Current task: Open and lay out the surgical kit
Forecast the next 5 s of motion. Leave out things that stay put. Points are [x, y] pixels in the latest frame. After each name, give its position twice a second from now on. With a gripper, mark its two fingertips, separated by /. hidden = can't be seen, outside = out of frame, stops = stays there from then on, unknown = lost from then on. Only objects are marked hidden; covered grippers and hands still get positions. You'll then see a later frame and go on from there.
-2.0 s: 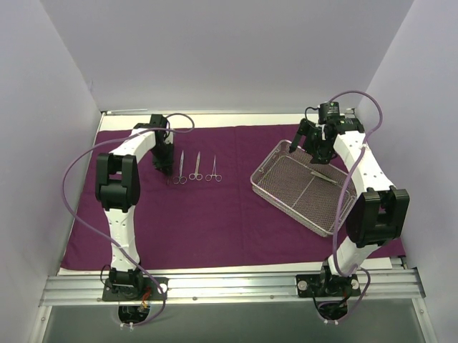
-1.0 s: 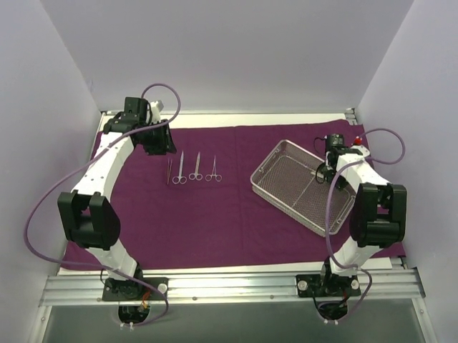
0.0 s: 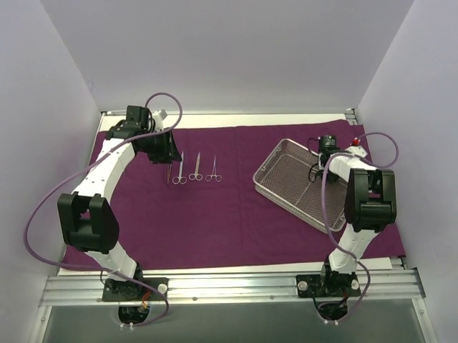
short steel tweezers: [326, 177] [324, 190] [323, 194] [322, 195] [320, 188] [283, 163] [240, 148] [229, 148] [221, 149] [187, 160] [160, 170]
left gripper: [172, 163]/[182, 160] [171, 163]/[180, 160] [174, 162]/[184, 159] [176, 161]/[186, 158] [184, 162]/[193, 159] [201, 159]/[209, 154] [215, 154]/[222, 149] [223, 156]/[229, 152] [219, 157]/[223, 155] [186, 167]/[188, 166] [159, 175]/[161, 175]
right gripper: [321, 176]/[331, 182] [323, 183]/[333, 188] [316, 181]/[333, 191] [316, 183]/[329, 192] [319, 183]/[324, 186] [282, 158]/[285, 160] [238, 142]/[241, 144] [230, 141]/[236, 144] [230, 140]/[244, 144] [255, 140]/[272, 146] [280, 141]/[296, 148]

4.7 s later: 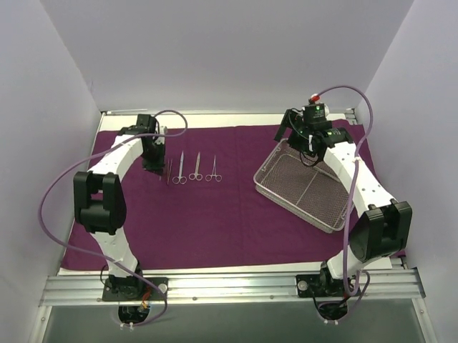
long steel tweezers: [328, 174] [328, 174] [328, 174] [328, 174] [328, 174] [328, 174] hidden [311, 180] [312, 190] [281, 165] [250, 153]
left gripper: [160, 174]/[162, 174] [158, 177]/[161, 177] [156, 179]/[161, 179] [155, 171]/[165, 169] [159, 160]/[172, 157] [167, 170]/[180, 167] [169, 172]/[181, 169] [169, 174]/[182, 171] [172, 168]/[184, 165] [195, 164]/[204, 158] [218, 159]/[227, 153]
right gripper: [276, 140]/[292, 147] [283, 142]/[299, 149] [290, 143]/[306, 151] [304, 153]/[318, 160] [314, 170]/[323, 174] [302, 170]/[311, 173] [305, 170]/[312, 173] [308, 171]/[312, 173] [309, 176]/[313, 177] [277, 149]/[281, 150] [247, 135]/[251, 138]

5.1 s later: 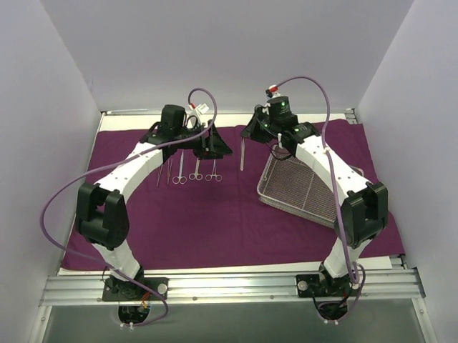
long steel tweezers: [243, 153] [237, 154] [228, 155] [178, 159] [153, 166] [150, 171] [151, 174] [151, 174] [151, 174] [152, 173] [164, 153]
left gripper: [223, 158]/[233, 152] [229, 162]/[238, 156] [227, 163]/[232, 160] [178, 166]/[182, 165] [152, 172]/[155, 172] [149, 176]/[152, 176] [149, 178]/[152, 178] [147, 175]/[154, 174] [146, 171]/[155, 170] [150, 171]/[154, 171] [163, 151]/[166, 149]
right gripper: [240, 134]/[244, 136] [235, 136]/[239, 138] [232, 134]/[244, 138] [256, 134]/[271, 140] [272, 137]/[287, 142] [280, 137]/[295, 142] [280, 136]/[296, 142] [280, 138]/[296, 144] [280, 140]/[296, 146] [279, 140]/[294, 145] [260, 137]/[278, 141]

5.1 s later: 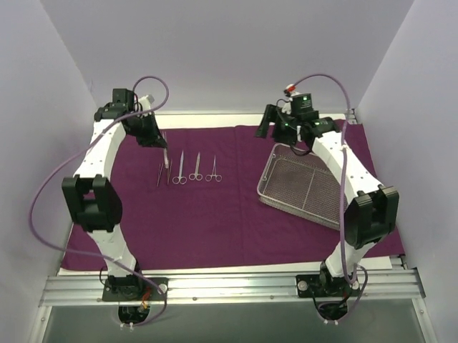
long steel tweezers: [165, 150] [209, 154] [211, 154] [212, 154] [213, 155] [217, 156] [219, 154] [220, 152] [220, 151] [220, 151] [219, 147]
left gripper: [165, 148]/[167, 146] [209, 151]/[211, 149] [212, 152]/[214, 149] [212, 151]/[214, 149] [214, 153]/[216, 151] [217, 154]/[220, 151] [210, 152]/[215, 147] [209, 152]/[215, 147] [214, 153]/[220, 148] [220, 153]/[225, 150] [221, 151]/[225, 148]
right gripper: [257, 136]/[276, 141] [217, 139]/[234, 142] [211, 141]/[227, 143] [209, 140]/[222, 143] [210, 140]/[221, 143] [213, 140]/[220, 142] [212, 137]/[217, 139] [212, 134]/[216, 136] [211, 133]/[215, 135] [211, 132]/[214, 134] [209, 126]/[213, 129]

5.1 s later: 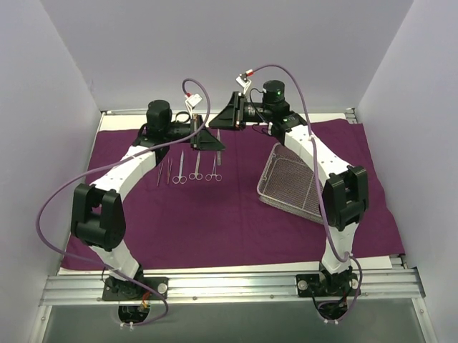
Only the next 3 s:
long steel tweezers: [219, 146] [183, 149] [151, 166] [147, 170] stops
left gripper: [221, 150]/[225, 147] [185, 154]/[188, 153] [149, 170]/[152, 170] [146, 174]/[149, 174] [145, 177]/[149, 177] [143, 176]/[151, 175] [138, 156]/[162, 149]
right gripper: [209, 125]/[213, 127] [244, 128]/[265, 135] [278, 143]/[300, 151] [283, 144]/[305, 153] [282, 144]/[304, 154] [282, 146]/[303, 155] [278, 156]/[303, 164]

